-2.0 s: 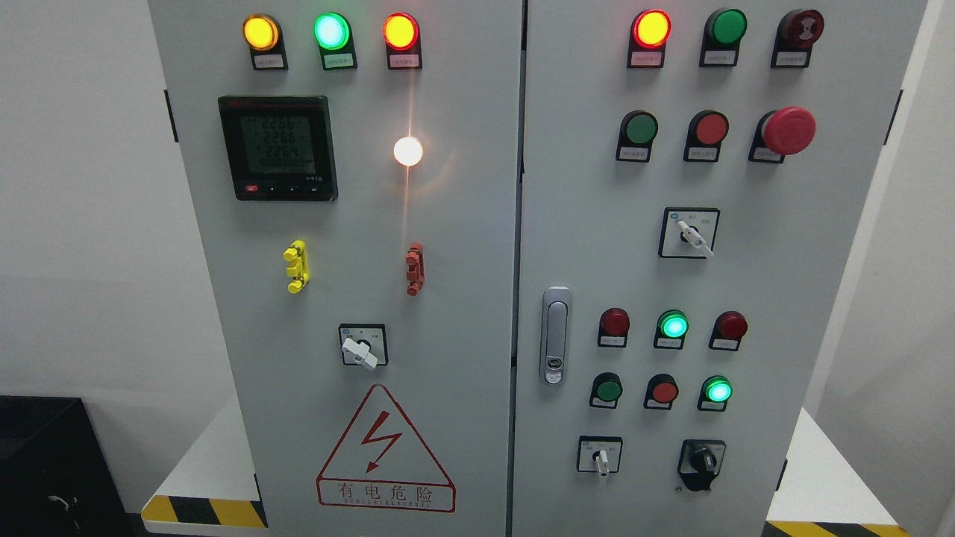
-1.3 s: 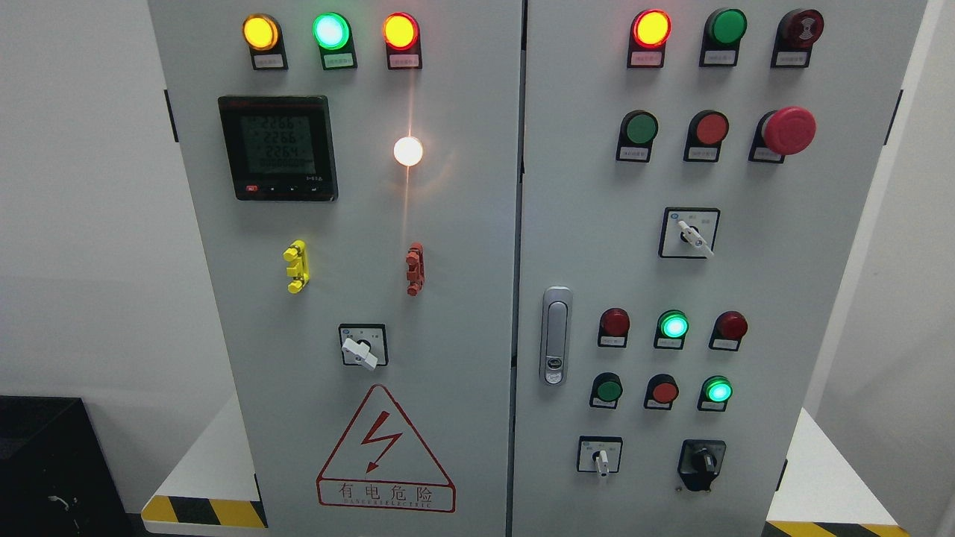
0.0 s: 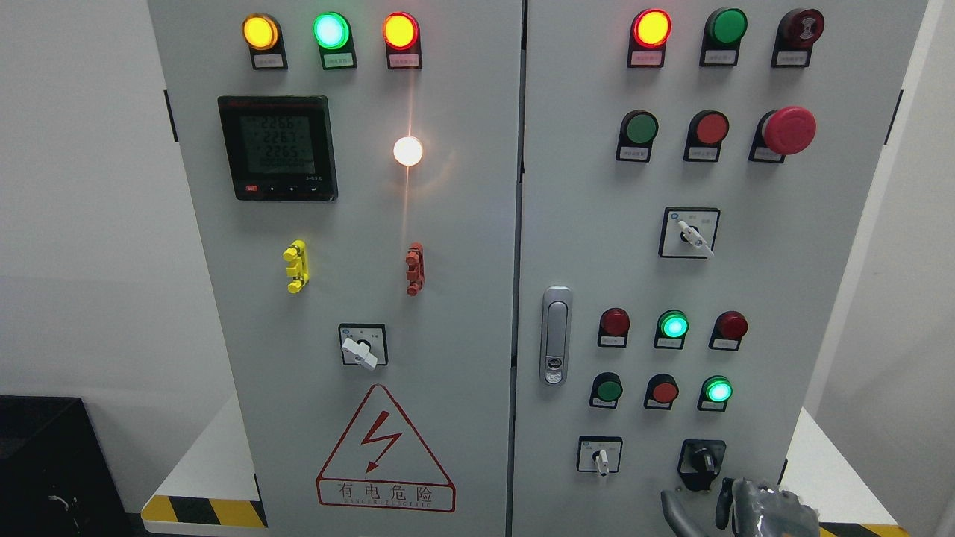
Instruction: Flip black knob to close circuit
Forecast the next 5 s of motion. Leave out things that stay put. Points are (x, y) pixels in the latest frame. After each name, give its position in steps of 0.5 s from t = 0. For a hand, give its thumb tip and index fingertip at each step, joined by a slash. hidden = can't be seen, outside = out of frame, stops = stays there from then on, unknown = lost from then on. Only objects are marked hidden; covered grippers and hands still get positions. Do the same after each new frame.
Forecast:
five-fingered robot hand: (666, 492)/(727, 483) (668, 486)/(728, 479) (676, 482)/(736, 476) (687, 483)/(746, 479) (692, 482)/(755, 477) (700, 482)/(763, 476) stops

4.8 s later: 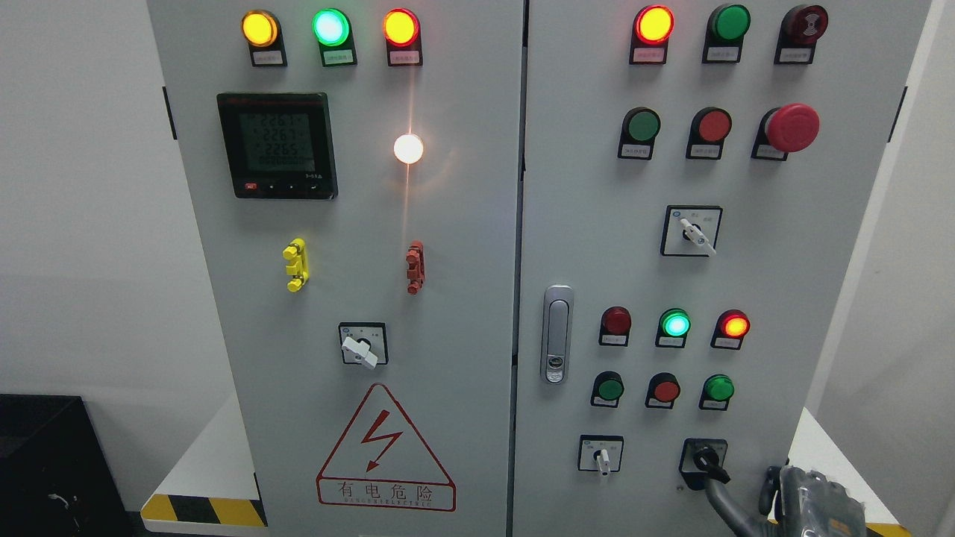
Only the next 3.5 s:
five-fingered robot hand: (710, 482)/(771, 473) (700, 476)/(763, 470) (683, 480)/(744, 474) (670, 492)/(731, 483) (676, 510)/(727, 500) (706, 516)/(720, 508) (723, 536)/(737, 518) (710, 530)/(742, 519)

